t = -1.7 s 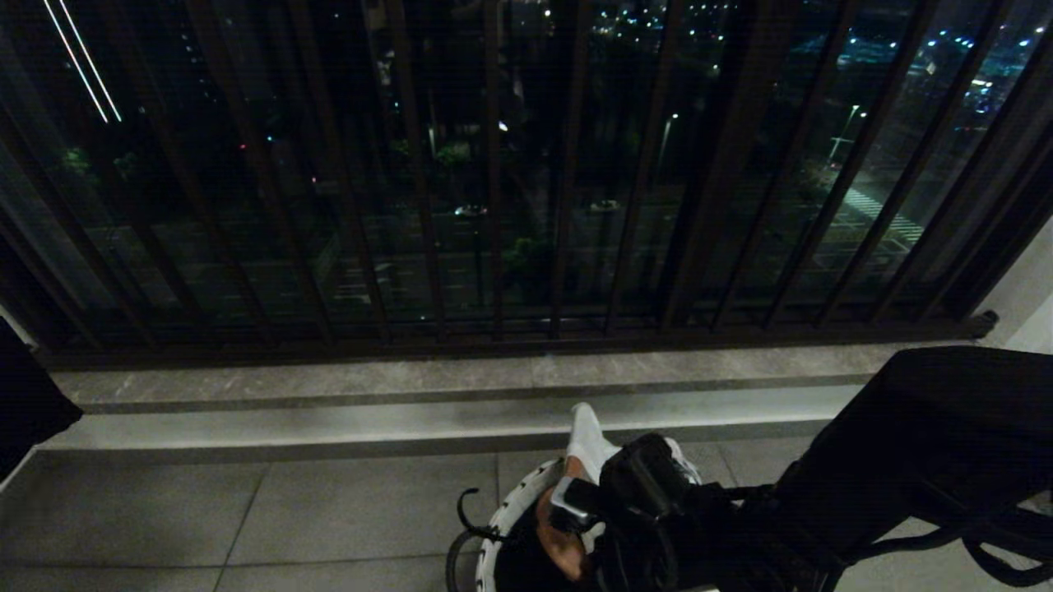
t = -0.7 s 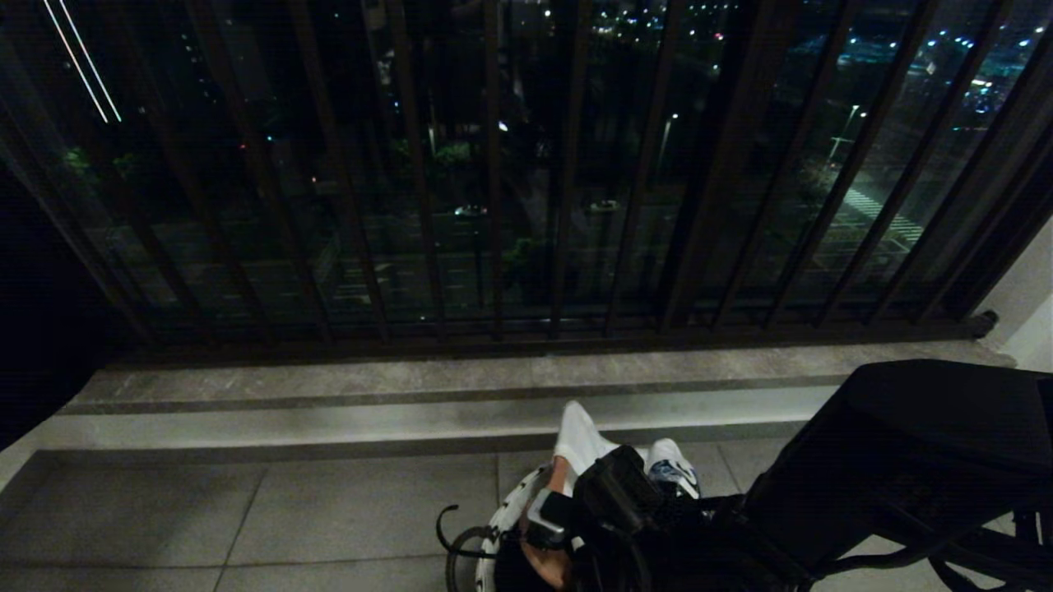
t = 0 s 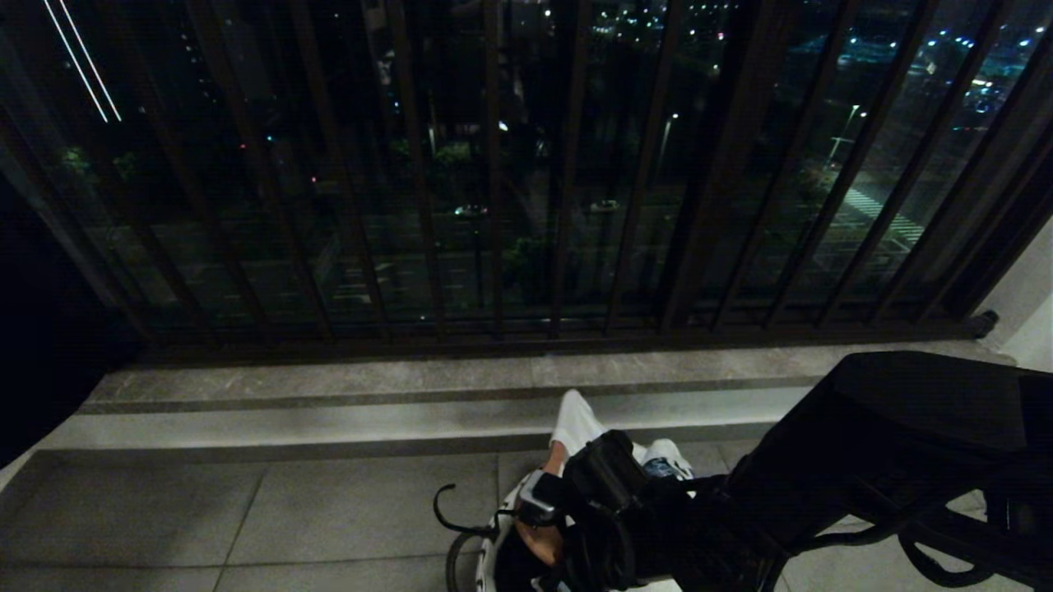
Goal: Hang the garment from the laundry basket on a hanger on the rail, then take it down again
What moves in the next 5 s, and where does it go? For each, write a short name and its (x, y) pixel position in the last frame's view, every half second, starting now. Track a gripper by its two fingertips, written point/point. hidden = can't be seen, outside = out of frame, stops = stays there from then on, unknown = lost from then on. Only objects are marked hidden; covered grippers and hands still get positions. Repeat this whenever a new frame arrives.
wooden hanger with black hook: (536, 525) (544, 517) (523, 549) stops
black printed T-shirt: (39, 321) (27, 367) (16, 395) (20, 378) (36, 312) (37, 328) (30, 359) (19, 390) (23, 368) (29, 351) (31, 354)
right gripper: (536, 546)/(551, 538) (536, 557)/(565, 525) (540, 577)/(577, 515) (556, 578)/(592, 510) (594, 567)/(625, 510) (661, 511)/(701, 469) (782, 458)/(834, 437) outside outside outside outside

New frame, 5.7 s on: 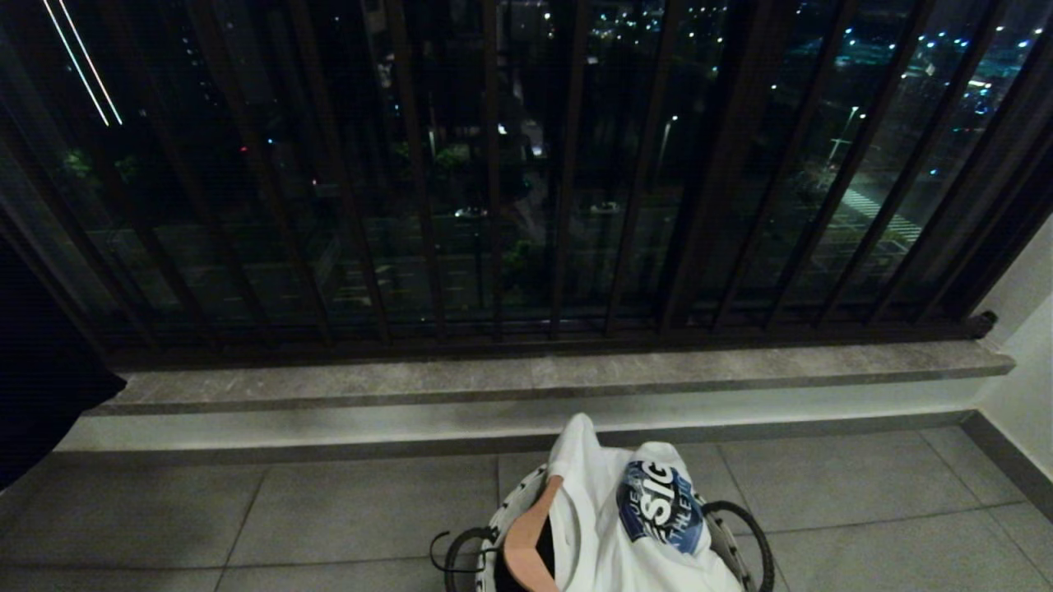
black printed T-shirt: (33, 359) (29, 360) (25, 362) (31, 342) (36, 329) (37, 345) (21, 395) (23, 366) (31, 331) (36, 328) (38, 340)

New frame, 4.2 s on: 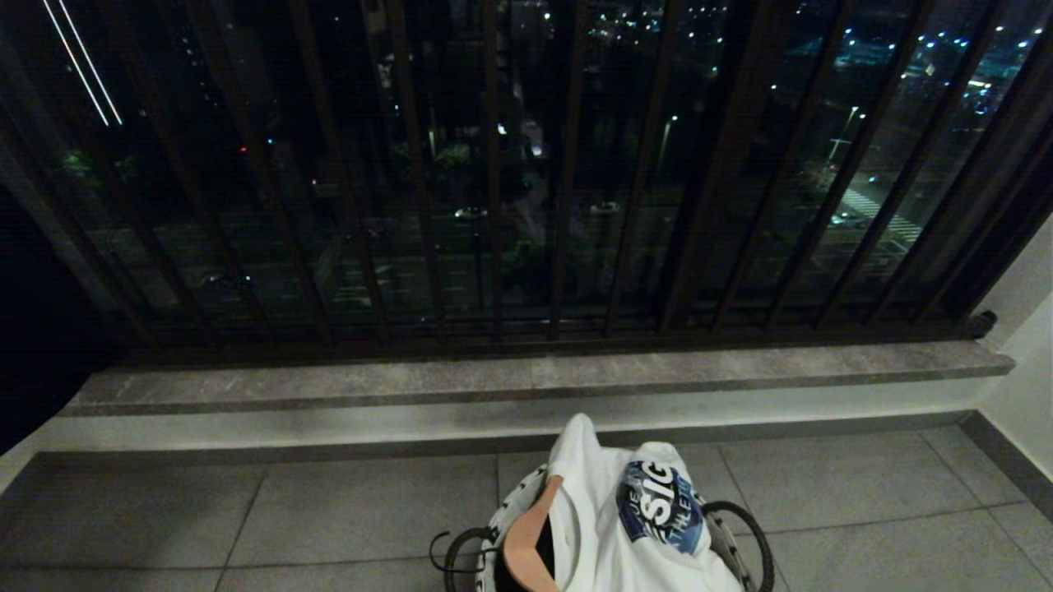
white printed T-shirt: (633, 525) (633, 525) (633, 525) (632, 527) (624, 537) (614, 549) (605, 559) (599, 568) (594, 574) stops
wooden hanger with black hook: (523, 549) (523, 549) (523, 549) (523, 553) (523, 564) (524, 576) (525, 584) (528, 587) (533, 589) stops
black printed T-shirt: (35, 321) (37, 333) (33, 356) (26, 389) (35, 395) (52, 389) (66, 395) (74, 412) (71, 428) (71, 434) (71, 441)

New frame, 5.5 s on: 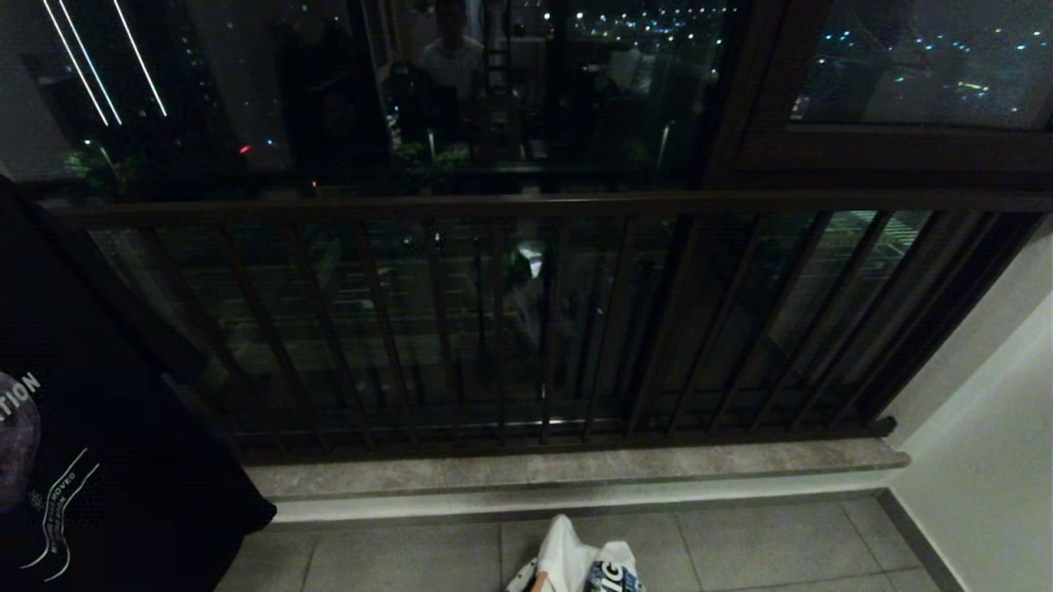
black printed T-shirt: (79, 439) (79, 442) (65, 456) (61, 458) (67, 451) (78, 440) (80, 440) (72, 449) (62, 458) (62, 456) (77, 441)

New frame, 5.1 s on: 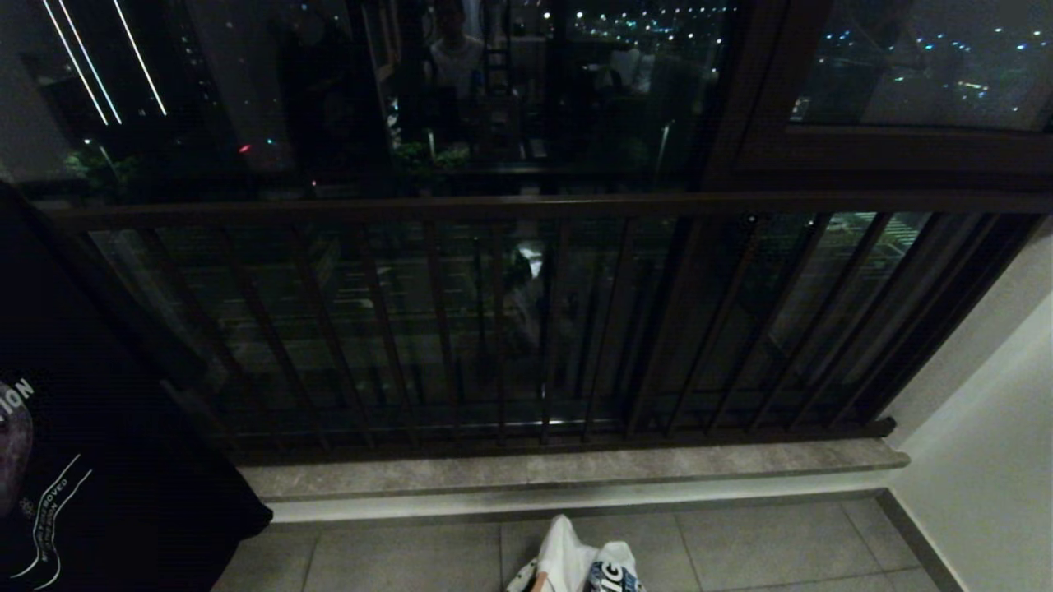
black printed T-shirt: (79, 439) (73, 446) (68, 453) (62, 458) (64, 454) (73, 445) (78, 443) (81, 441) (78, 438) (73, 438) (69, 440)

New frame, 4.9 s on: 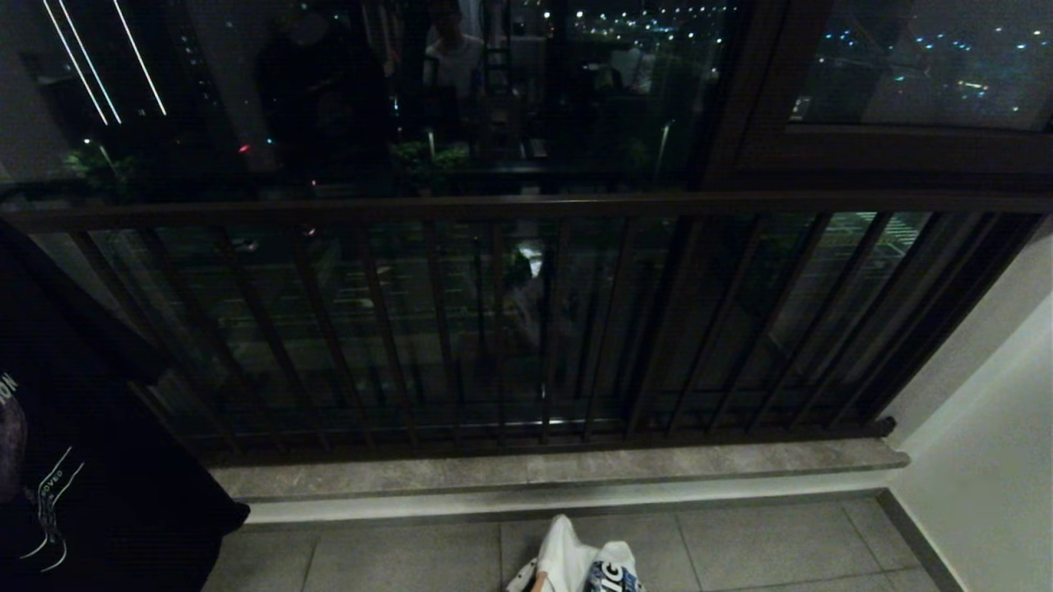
black printed T-shirt: (69, 439) (71, 442) (74, 448) (67, 457) (66, 456) (66, 455) (53, 467) (43, 477) (46, 478) (53, 477) (58, 477)

